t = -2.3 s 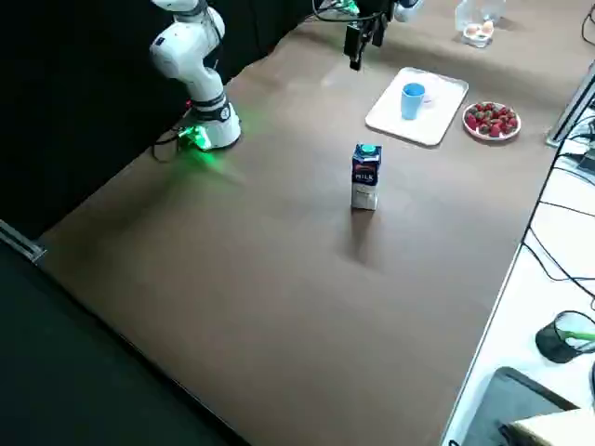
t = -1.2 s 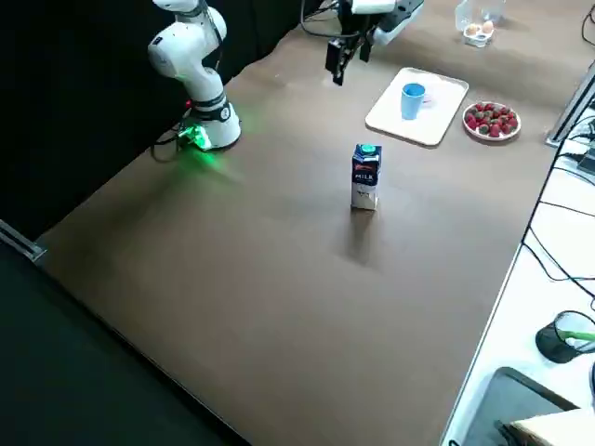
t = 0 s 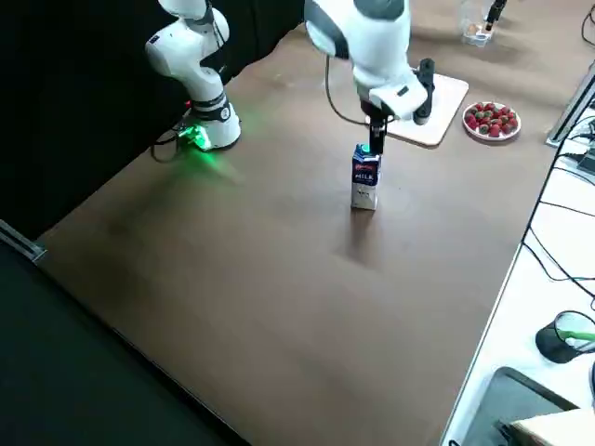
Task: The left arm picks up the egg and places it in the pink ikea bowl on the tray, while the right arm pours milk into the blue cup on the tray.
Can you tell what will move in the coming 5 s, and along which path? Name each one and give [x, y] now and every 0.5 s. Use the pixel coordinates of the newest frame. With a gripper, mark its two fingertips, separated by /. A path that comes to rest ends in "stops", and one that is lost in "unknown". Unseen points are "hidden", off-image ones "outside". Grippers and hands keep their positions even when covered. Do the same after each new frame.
light brown egg: [487, 28] [487, 28] [487, 28] [487, 28] [487, 28] [487, 28] [488, 26] [492, 16] [478, 21] [460, 30] [450, 42]
left gripper: [377, 152]/[377, 127] [393, 175]/[379, 150] [393, 184]/[372, 162] [391, 191]/[365, 172] [389, 197]/[359, 180] [387, 196]/[356, 180] [384, 196]/[353, 181] [380, 199]/[350, 183] stops
right gripper: [488, 30]/[496, 19] [485, 32]/[492, 22] [485, 33]/[491, 23] [485, 33]/[491, 23] [486, 32]/[491, 23] [486, 32]/[491, 23] [488, 30]/[491, 22] [493, 19]/[496, 11] [478, 23]/[482, 15] [459, 30]/[464, 23] [449, 42]/[454, 35]

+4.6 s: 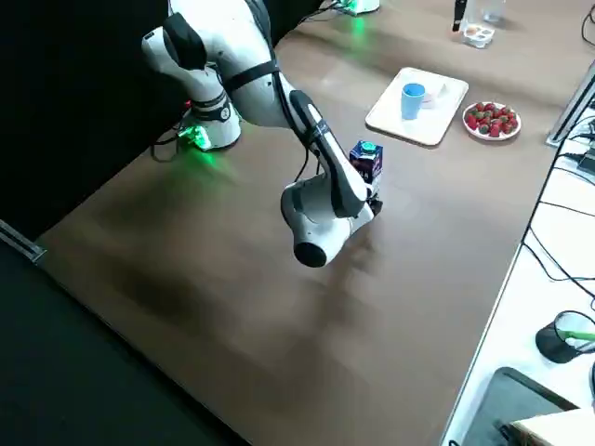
blue and white milk carton: [365, 173] [365, 173] [365, 173] [366, 173] [378, 157] [389, 141] [399, 121] [408, 97] [414, 79] [413, 75] [413, 71]
light brown egg: [456, 32] [448, 45] [440, 58] [432, 70] hidden hidden hidden hidden hidden [429, 92] [429, 92]
left gripper: [379, 200]/[351, 184] [377, 196]/[352, 183] [375, 192]/[354, 181] [374, 187]/[357, 179] [386, 170]/[370, 161] [398, 152]/[383, 142] [408, 131]/[393, 120] [413, 106]/[400, 94] [417, 86]/[404, 73] [415, 81]/[404, 68] [416, 76]/[405, 63]
right gripper: [455, 32]/[460, 25] [448, 45]/[452, 37] [441, 59]/[444, 50] [436, 70]/[439, 60] [458, 50]/[461, 40] [480, 31]/[484, 20] [493, 19]/[497, 8] outside outside outside outside

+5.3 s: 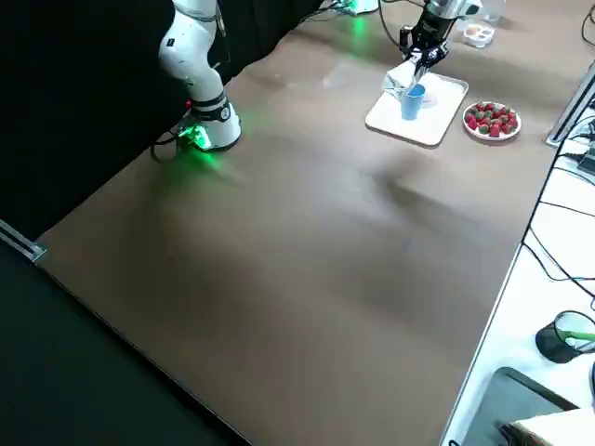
blue and white milk carton: [414, 69] [414, 70] [415, 72] [416, 74] [417, 75] [419, 78] [421, 84] [422, 91] [412, 111] [394, 141] [383, 159]
left gripper: [416, 73]/[406, 60] [416, 75]/[406, 62] [417, 77]/[407, 64] [418, 79]/[407, 65] [418, 80]/[408, 66] [419, 84]/[409, 70] [421, 89]/[410, 75] [422, 96]/[410, 82] [416, 118]/[401, 106] [398, 153]/[382, 142] [386, 174]/[369, 164]

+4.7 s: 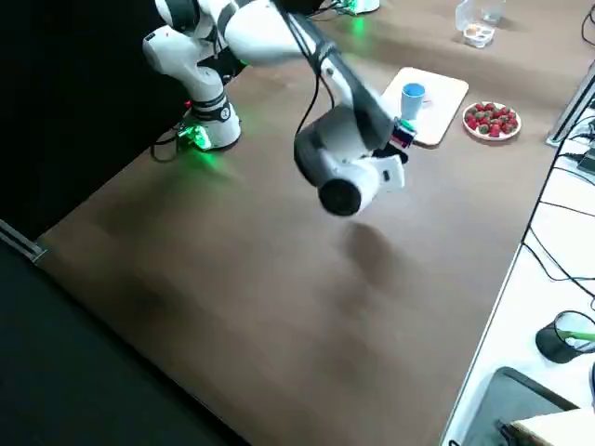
blue and white milk carton: [389, 151] [381, 163] [373, 175] [368, 181] [364, 184] [360, 187] [358, 188] stops
left gripper: [392, 164]/[376, 154] [383, 179]/[366, 169] [374, 194]/[357, 184] [368, 201]/[352, 191] [366, 204]/[349, 195] [363, 207]/[346, 198] [363, 211]/[341, 197] [363, 215]/[336, 195] [361, 218]/[332, 194] [355, 222]/[328, 193] [356, 215]/[331, 186]

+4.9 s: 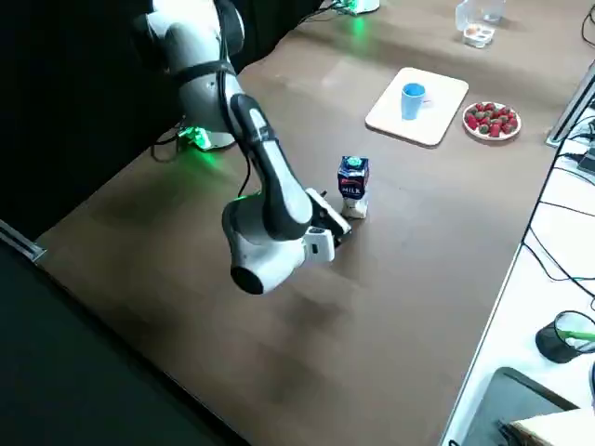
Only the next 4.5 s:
left gripper: [351, 224]/[325, 192] [372, 192]/[347, 167] [390, 174]/[371, 152] [402, 174]/[397, 148] [408, 128]/[410, 103] [409, 85]/[418, 60] [392, 59]/[409, 30] [383, 59]/[402, 32] [374, 59]/[395, 33] [368, 59]/[390, 34]

